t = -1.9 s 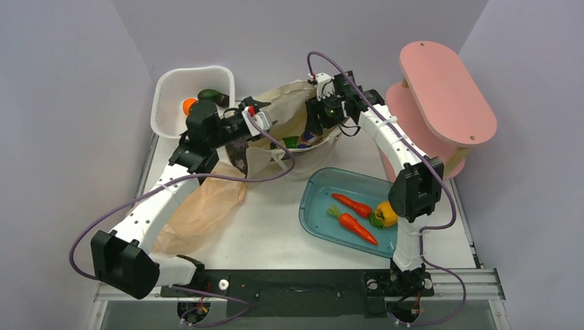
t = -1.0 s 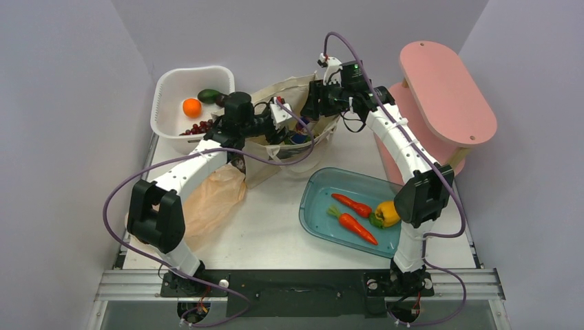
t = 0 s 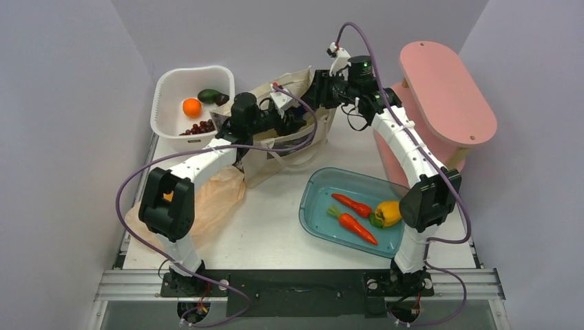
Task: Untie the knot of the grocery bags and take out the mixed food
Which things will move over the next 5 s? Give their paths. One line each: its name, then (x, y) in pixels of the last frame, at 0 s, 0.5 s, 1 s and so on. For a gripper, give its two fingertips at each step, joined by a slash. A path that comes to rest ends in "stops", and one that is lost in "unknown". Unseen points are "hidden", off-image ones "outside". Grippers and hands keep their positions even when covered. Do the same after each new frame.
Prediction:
blue and silver drink can: (299, 116) (298, 108) (300, 100) (301, 99) (303, 92) (309, 67) (381, 28) (436, 35) stops
robot's left gripper: (299, 112)/(305, 121) (296, 105)/(304, 114) (297, 100)/(305, 109) (297, 100)/(305, 109) (293, 99)/(303, 109) (286, 105)/(300, 123) (280, 106)/(298, 125) (283, 99)/(305, 120) (281, 100)/(303, 122) stops
robot's right gripper: (300, 102)/(310, 100) (300, 87)/(317, 82) (293, 96)/(309, 90) (295, 94)/(307, 90) (294, 90)/(306, 87) (311, 53)/(324, 52) (388, 9)/(404, 12) (443, 17)/(462, 21) (443, 18)/(463, 20) (437, 19)/(458, 23) outside/(474, 5)

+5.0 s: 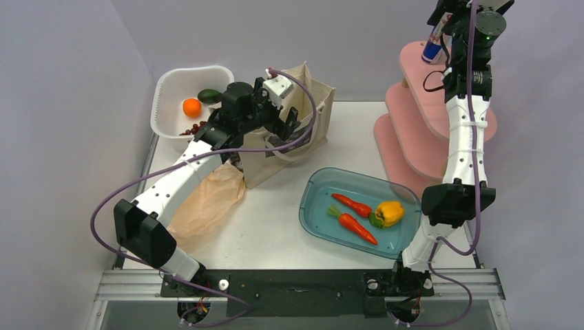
beige canvas tote bag: (279, 125) (276, 123) (276, 125) (282, 137) (290, 152) (292, 152) (292, 150) (294, 148) (294, 148) (292, 148) (288, 145)
robot's left gripper: (279, 102)/(300, 122) (229, 64)/(258, 76) (233, 89)/(255, 101) (265, 115)/(267, 117) (279, 144)/(280, 146) (275, 135)/(277, 137) (278, 131)/(280, 134) (278, 131)/(279, 133) (278, 131)/(279, 133) (272, 123)/(273, 125) (269, 116)/(271, 118)
robot's right gripper: outside/(473, 5) (342, 33)/(371, 19) (289, 99)/(296, 93) (307, 148)/(314, 138) (312, 169)/(320, 152) (302, 159)/(298, 140) (301, 165)/(288, 149) (298, 161)/(286, 146) (296, 159)/(286, 145) (296, 163)/(287, 148) (288, 164)/(284, 147)

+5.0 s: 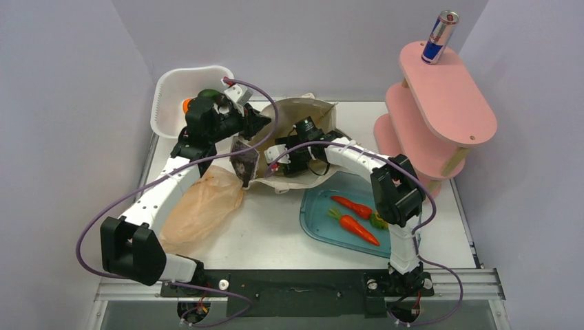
beige canvas tote bag: (288, 145) (286, 138) (281, 134) (284, 133) (289, 132) (295, 131) (295, 130) (296, 129) (295, 129) (293, 134) (293, 150)
green glass bottle: (286, 151) (277, 141) (281, 123) (284, 110) (288, 99) (291, 87) (291, 76) (291, 67) (286, 74) (274, 141) (281, 195)
robot's left gripper: (269, 116)/(271, 118) (260, 104)/(262, 106) (248, 92)/(256, 95) (235, 82)/(243, 93) (268, 97)/(273, 114) (267, 94)/(274, 110) (269, 93)/(281, 101) (279, 98)/(290, 104) (280, 93)/(286, 96) (240, 110)/(246, 115) (236, 155)/(238, 157)
robot's right gripper: (289, 165)/(284, 148) (275, 148)/(280, 131) (276, 127)/(288, 115) (282, 113)/(296, 109) (287, 97)/(299, 99) (287, 85)/(297, 88) (288, 66)/(299, 68) (284, 67)/(294, 70) (281, 64)/(290, 67) (304, 18)/(315, 17) (297, 61)/(309, 58)

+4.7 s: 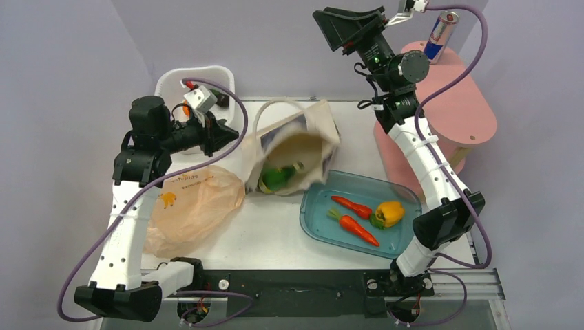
green glass bottle: (278, 177) (283, 207) (287, 228) (287, 228) (287, 228) (287, 227) (285, 226) (284, 224) (279, 222) (259, 215) (245, 195)
robot's left gripper: (238, 133)/(239, 134) (237, 165)/(241, 173) (255, 187)/(258, 200) (200, 142)/(214, 144) (162, 148)/(176, 144) (158, 154)/(172, 152) (158, 154)/(172, 151) (158, 153)/(172, 150) stops
robot's right gripper: (314, 13)/(324, 9) (296, 93)/(310, 87) (313, 162)/(322, 143) (297, 221)/(290, 199) (262, 248)/(251, 229) (261, 251)/(250, 235) (264, 240)/(257, 225) (261, 239)/(258, 232) (258, 236)/(255, 229) (232, 205)/(233, 196) (223, 177)/(228, 170)

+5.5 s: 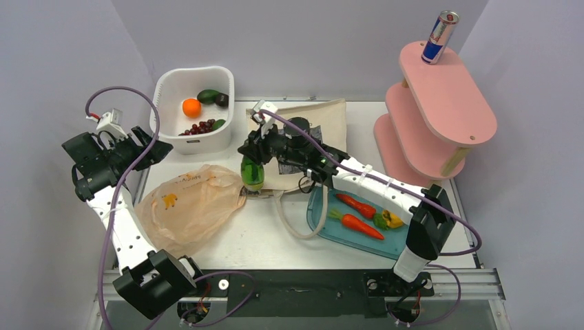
green glass bottle: (253, 168) (259, 178) (263, 203) (265, 219) (262, 219) (262, 219) (262, 217) (265, 204) (286, 142) (360, 93) (417, 68)
robot's left gripper: (158, 149)/(171, 145) (160, 150)/(173, 145) (165, 150)/(178, 146) (170, 152)/(183, 149) (169, 154)/(183, 150) (169, 154)/(183, 151) (169, 155)/(183, 151) (173, 157)/(187, 154) (176, 153)/(190, 151) (184, 148)/(197, 146) (194, 144)/(207, 143)
robot's right gripper: (239, 148)/(244, 141) (261, 139)/(267, 133) (246, 195)/(249, 186) (250, 210)/(252, 201) (244, 209)/(249, 190) (244, 214)/(251, 192) (247, 207)/(249, 199) (247, 193)/(250, 185) (273, 116)/(279, 110) (353, 63)/(363, 61) (447, 10)/(460, 11)

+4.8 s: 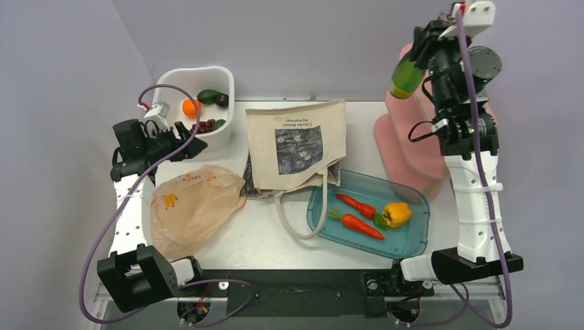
green glass bottle: (411, 69) (431, 65) (451, 60) stops
peach plastic bag with banana print: (188, 211) (188, 211) (188, 211) (188, 211) (188, 211) (190, 211) (194, 207) (237, 197) (244, 236) (244, 241) (245, 218)
robot's left gripper: (193, 145)/(206, 143) (194, 143)/(206, 142) (193, 144)/(206, 143) (194, 146)/(208, 146) (184, 161)/(198, 161) (155, 202)/(173, 203) (183, 193)/(184, 194) (220, 191)/(221, 193) (227, 226)/(227, 228) (228, 235)/(228, 236) (218, 219)/(220, 229)
robot's right gripper: (419, 27)/(431, 27) (474, 5)/(487, 7) (463, 23)/(475, 24) (455, 6)/(496, 9) outside (313, 108)/(335, 89) (282, 144)/(298, 121) (254, 126)/(271, 107) (261, 203)/(272, 190) (257, 226)/(270, 218) (254, 193)/(255, 192)

